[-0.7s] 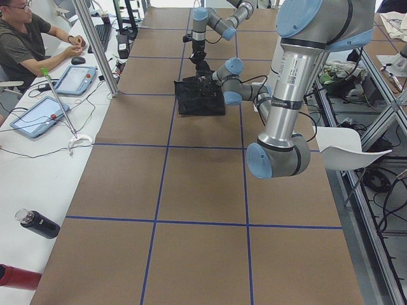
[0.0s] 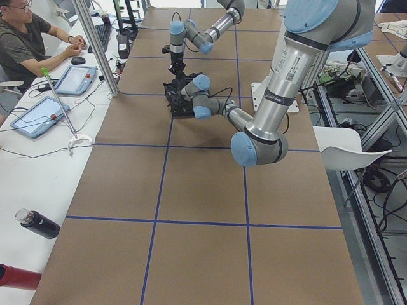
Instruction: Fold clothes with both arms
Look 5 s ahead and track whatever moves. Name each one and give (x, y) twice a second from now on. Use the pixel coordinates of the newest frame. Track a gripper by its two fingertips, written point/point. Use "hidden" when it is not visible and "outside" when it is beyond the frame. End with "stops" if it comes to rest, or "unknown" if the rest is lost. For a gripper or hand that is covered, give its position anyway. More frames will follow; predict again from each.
robot's left gripper: (172, 109)/(169, 106) (160, 118)/(153, 104) (161, 112)/(156, 97) (161, 114)/(159, 98) (160, 118)/(159, 100) (160, 118)/(158, 101) (160, 118)/(158, 101) (160, 119)/(158, 101) (161, 128)/(162, 111) (163, 152)/(171, 136) (169, 186)/(180, 169)
robot's right gripper: (178, 78)/(178, 78) (163, 72)/(169, 69) (163, 66)/(173, 62) (184, 72)/(190, 68) (189, 80)/(189, 80) (178, 89)/(178, 89) (164, 87)/(164, 87) (155, 74)/(155, 74) (164, 57)/(164, 57) (182, 37)/(184, 35) (194, 22)/(195, 17)

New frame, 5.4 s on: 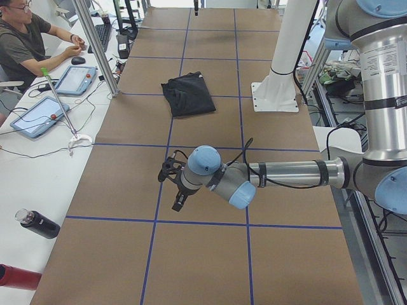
robot's left gripper: (176, 205)/(186, 185) (179, 210)/(187, 188) (180, 217)/(187, 195) (182, 208)/(189, 186) (186, 208)/(193, 187) (186, 205)/(193, 183) (185, 200)/(192, 179) (183, 198)/(191, 177) (184, 198)/(192, 177) (185, 199)/(192, 178) (187, 203)/(194, 182)

